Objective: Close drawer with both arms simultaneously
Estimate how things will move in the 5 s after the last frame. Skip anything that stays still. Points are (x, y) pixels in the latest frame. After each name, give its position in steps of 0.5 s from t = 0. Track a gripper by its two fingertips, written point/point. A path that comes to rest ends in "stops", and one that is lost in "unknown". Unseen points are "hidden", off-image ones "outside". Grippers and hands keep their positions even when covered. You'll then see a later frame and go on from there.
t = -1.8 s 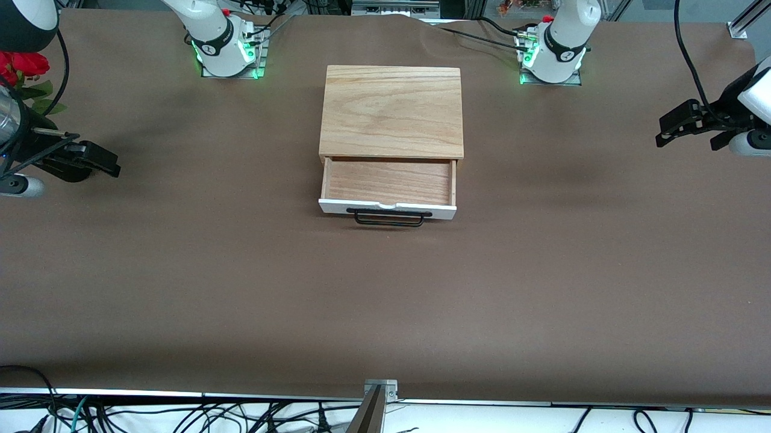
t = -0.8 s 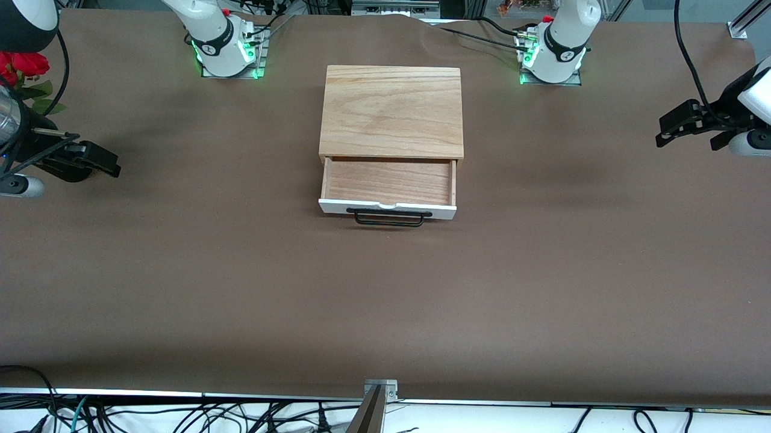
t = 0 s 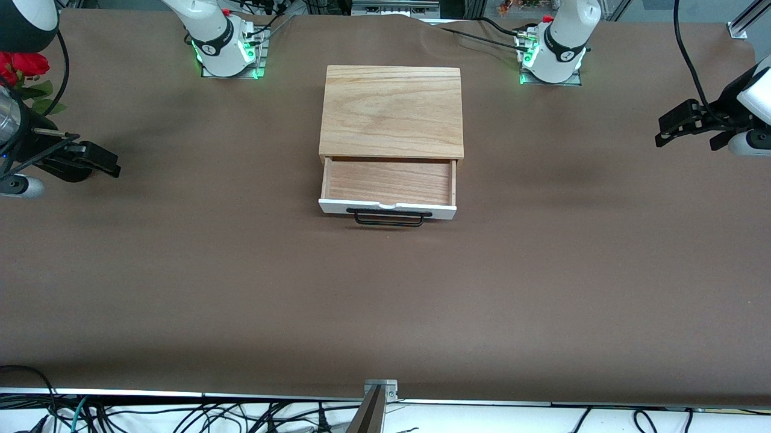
robot's left gripper: (658, 141)/(707, 142) (658, 140)/(708, 142) (657, 140)/(706, 142) (651, 139)/(702, 142) (623, 139)/(665, 147) (569, 155)/(601, 164) (511, 170)/(544, 181) (468, 192)/(499, 201) (431, 203)/(459, 209) (424, 215)/(451, 219) (418, 214)/(445, 219)
robot's right gripper: (69, 168)/(116, 174) (69, 168)/(116, 174) (69, 168)/(117, 174) (70, 169)/(117, 174) (74, 172)/(121, 178) (123, 191)/(164, 193) (212, 231)/(250, 226) (263, 254)/(300, 248) (308, 249)/(343, 243) (319, 232)/(352, 227) (325, 222)/(358, 217)

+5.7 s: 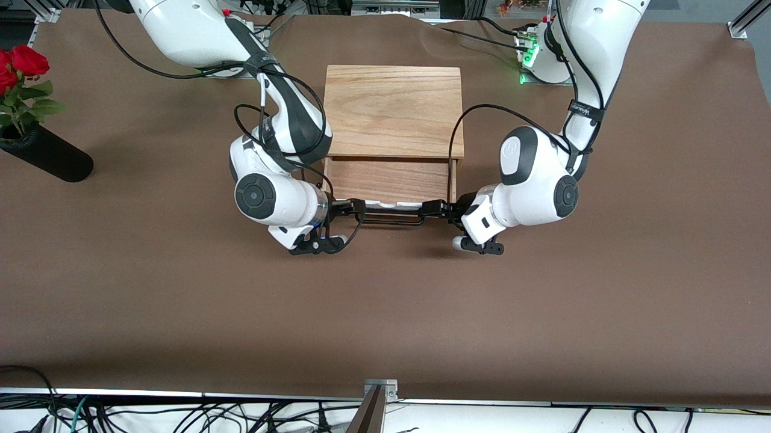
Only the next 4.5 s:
white-front wooden drawer: (388, 188) (389, 178) (390, 168) stops
robot's left gripper: (419, 213)/(446, 218) (419, 196)/(446, 202) (422, 176)/(448, 184) (426, 166)/(452, 175) (428, 163)/(455, 172) (431, 167)/(458, 177) (475, 196)/(502, 203) (545, 165)/(577, 176) (596, 135)/(638, 149) (610, 136)/(654, 149)
robot's right gripper: (327, 215)/(360, 210) (329, 203)/(362, 198) (332, 188)/(364, 181) (329, 173)/(361, 167) (334, 167)/(365, 161) (334, 172)/(366, 165) (298, 202)/(333, 195) (211, 232)/(248, 229) (121, 232)/(168, 233) (40, 190)/(96, 197)

